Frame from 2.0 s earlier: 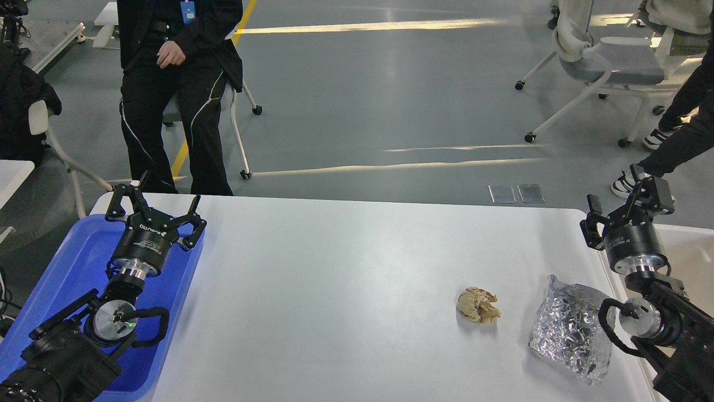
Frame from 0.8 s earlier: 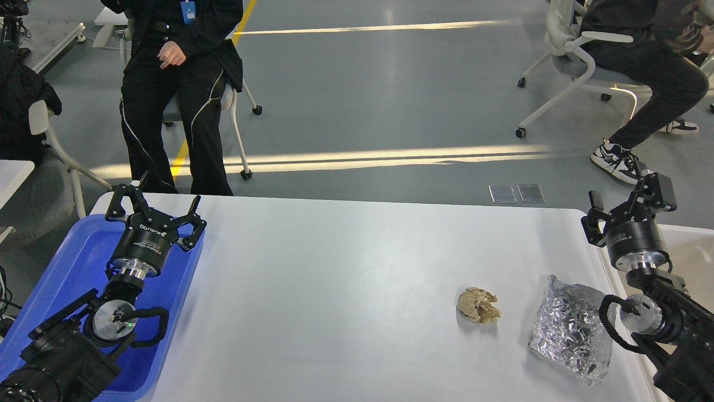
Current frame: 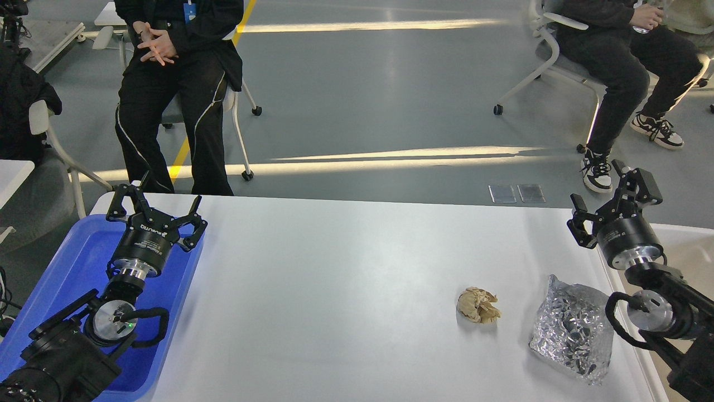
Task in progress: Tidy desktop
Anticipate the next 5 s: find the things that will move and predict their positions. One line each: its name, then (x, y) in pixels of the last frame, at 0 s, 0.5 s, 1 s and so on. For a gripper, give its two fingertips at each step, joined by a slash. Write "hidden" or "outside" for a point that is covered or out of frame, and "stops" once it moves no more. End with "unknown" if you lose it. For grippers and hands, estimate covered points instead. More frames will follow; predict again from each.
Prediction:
crinkled silver foil bag: (572, 329) (572, 329) (572, 329) (572, 329) (572, 329) (572, 329) (572, 328) (571, 319) (571, 311) (586, 276) (611, 237)
robot's right gripper: (625, 160)/(586, 190) (628, 141)/(602, 182) (595, 180)/(598, 222) (573, 279)/(607, 295) (580, 312)/(618, 327) (586, 322)/(623, 343) (600, 332)/(603, 334) (600, 335)/(600, 335) (590, 329)/(590, 329) (602, 284)/(602, 284) (633, 225)/(633, 225)

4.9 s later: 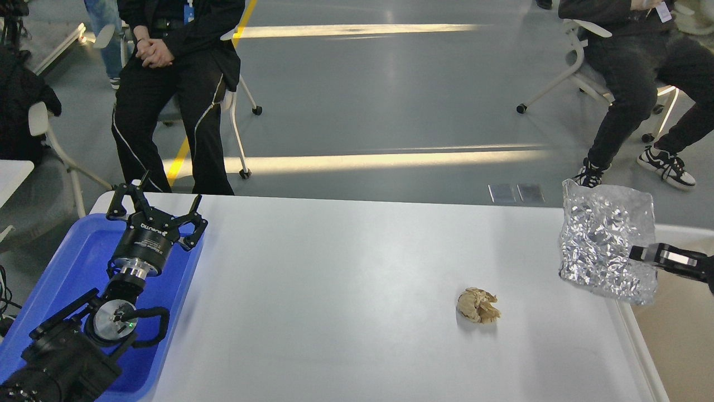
crinkled silver foil bag: (607, 241) (628, 218) (655, 224) (687, 235) (704, 263) (708, 267) (710, 263) (712, 254) (710, 263) (699, 290) hidden
robot's right gripper: (627, 238)/(627, 238) (643, 210)/(643, 210) (666, 213)/(666, 213) outside outside outside outside outside outside outside outside

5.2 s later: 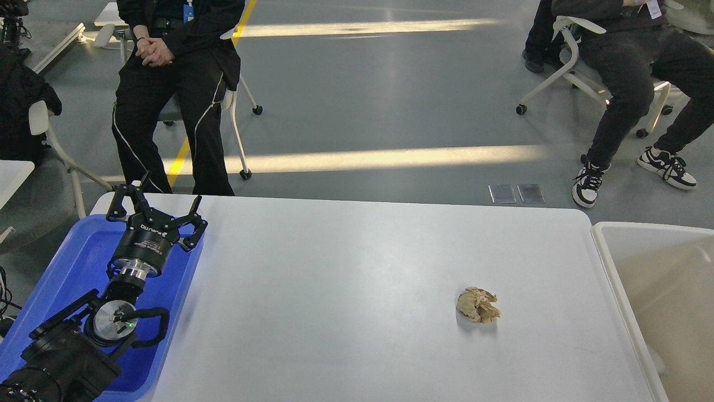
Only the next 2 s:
robot's right gripper: outside outside outside outside (680, 137)/(638, 175)

